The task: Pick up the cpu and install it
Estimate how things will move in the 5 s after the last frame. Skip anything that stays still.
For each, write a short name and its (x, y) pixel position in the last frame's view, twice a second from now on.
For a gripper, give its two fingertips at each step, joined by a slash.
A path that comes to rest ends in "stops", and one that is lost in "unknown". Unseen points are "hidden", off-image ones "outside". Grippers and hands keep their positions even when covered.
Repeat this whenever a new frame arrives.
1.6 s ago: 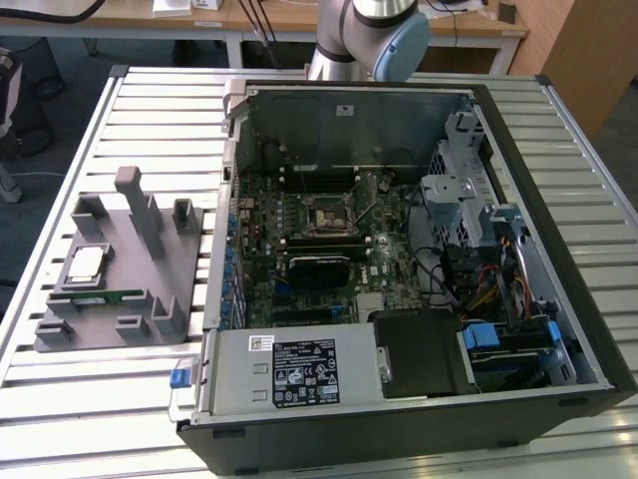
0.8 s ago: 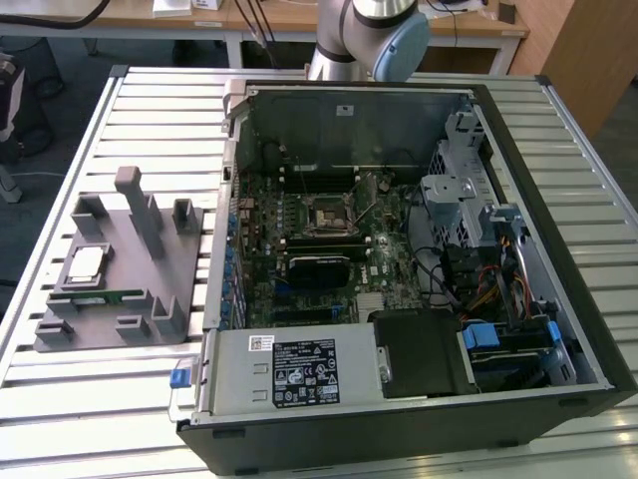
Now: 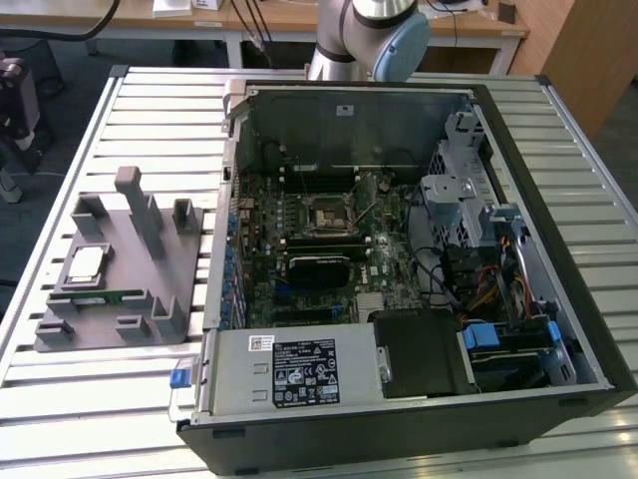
black two-finger gripper: (0, 174)/(35, 170) (0, 178)/(42, 174) (0, 183)/(49, 179) (0, 186)/(54, 182) (0, 187)/(56, 183) (1, 188)/(56, 184) (2, 191)/(58, 187) (4, 195)/(59, 191) (7, 199)/(61, 195) (9, 204)/(64, 200) (12, 208)/(66, 205)

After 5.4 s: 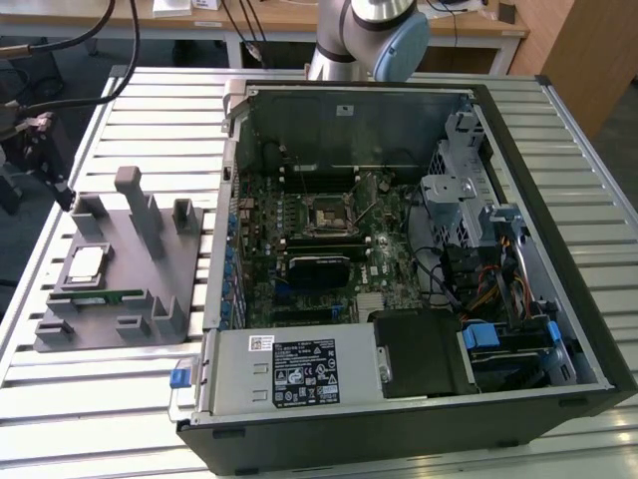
black two-finger gripper: (14, 212)/(68, 209) (18, 219)/(72, 215) (22, 225)/(76, 221) (26, 229)/(79, 226) (27, 231)/(80, 228) (29, 234)/(81, 231) (31, 236)/(83, 233) (33, 239)/(84, 236) (35, 243)/(86, 240) (38, 246)/(88, 243) (40, 249)/(90, 246)

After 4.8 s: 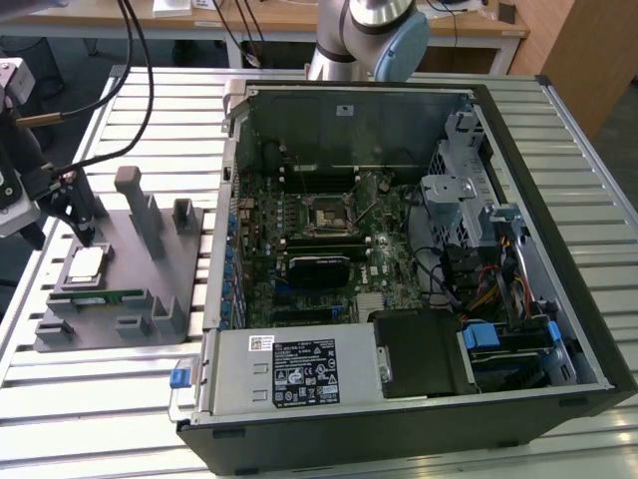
black two-finger gripper: (39, 247)/(89, 244) (41, 251)/(91, 248) (44, 255)/(93, 252) (47, 259)/(95, 256) (49, 262)/(97, 259) (52, 264)/(100, 261) (55, 266)/(103, 263) (57, 266)/(104, 263) (59, 265)/(104, 263) stops

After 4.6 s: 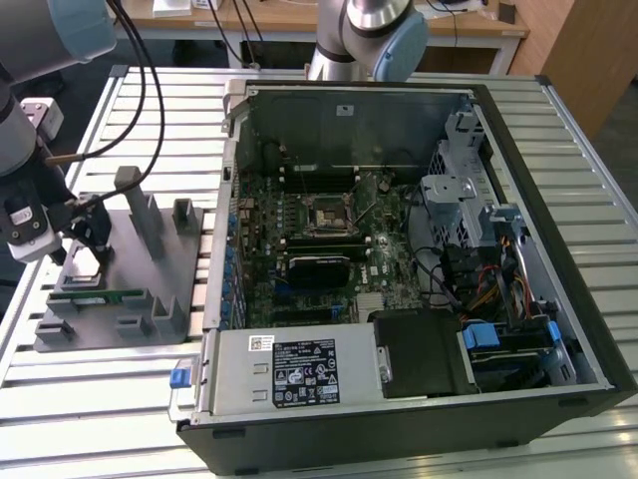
silver square CPU: (86, 264) (86, 264) (86, 264) (86, 264) (86, 263) (85, 262) (83, 260) (82, 258) (81, 256) stops

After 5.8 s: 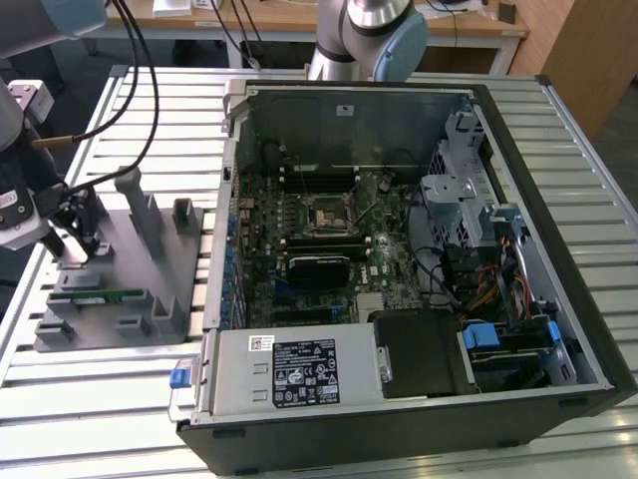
silver square CPU: (75, 250) (72, 246) (69, 241) (67, 236) (64, 232) (62, 228) (60, 225) (57, 223) (56, 221) (53, 218) (51, 215)
black two-finger gripper: (59, 255)/(92, 253) (56, 251)/(89, 249) (53, 247)/(86, 245) (50, 243)/(84, 241) (47, 238)/(81, 237) (44, 235)/(79, 233) (42, 232)/(77, 230) (40, 230)/(75, 228) (38, 228)/(74, 226) (35, 225)/(71, 223) (33, 221)/(69, 219)

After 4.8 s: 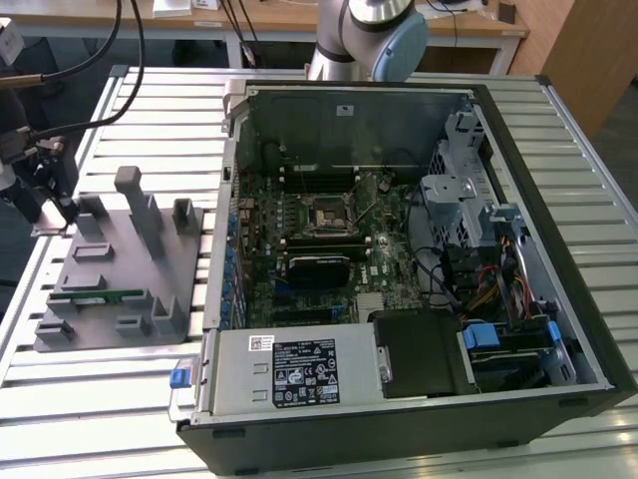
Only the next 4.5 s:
silver square CPU: (52, 217) (49, 212) (45, 206) (41, 201) (37, 195) (33, 189) (29, 184) (25, 179) (20, 172) (16, 165)
black two-finger gripper: (34, 223)/(70, 221) (31, 218)/(67, 216) (27, 213)/(64, 211) (23, 208)/(60, 206) (19, 202)/(56, 200) (14, 196)/(52, 194) (10, 191)/(49, 189) (5, 186)/(45, 184) (1, 179)/(41, 177) (0, 172)/(38, 170)

